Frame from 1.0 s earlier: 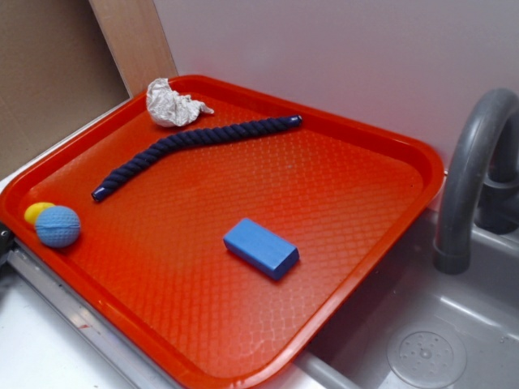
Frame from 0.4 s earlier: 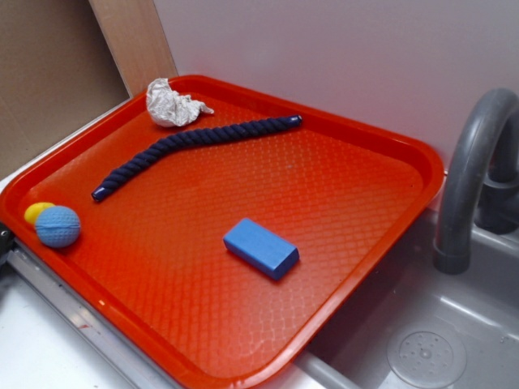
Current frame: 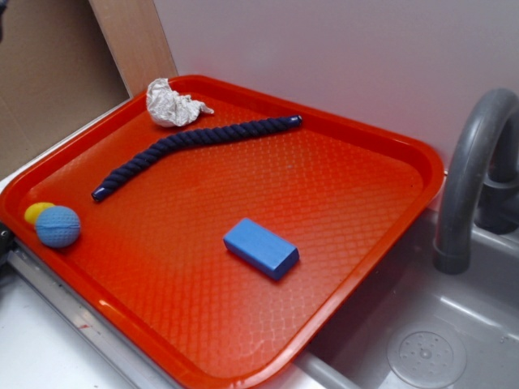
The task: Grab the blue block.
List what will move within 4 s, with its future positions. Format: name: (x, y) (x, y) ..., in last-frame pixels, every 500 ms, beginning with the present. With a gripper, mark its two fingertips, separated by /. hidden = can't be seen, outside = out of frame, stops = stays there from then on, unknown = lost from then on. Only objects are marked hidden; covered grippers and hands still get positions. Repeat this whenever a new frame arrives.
blue rectangular block: (261, 249) (261, 249) (261, 249) (261, 249) (261, 249) (272, 245) (234, 203) (124, 107) (60, 57)
black robot gripper: outside outside (112, 141)/(180, 91) (165, 215)/(235, 180) (224, 267)/(281, 232) (257, 270)/(305, 234) (217, 229)/(255, 196) (111, 133)/(139, 103) (58, 76)/(63, 52)

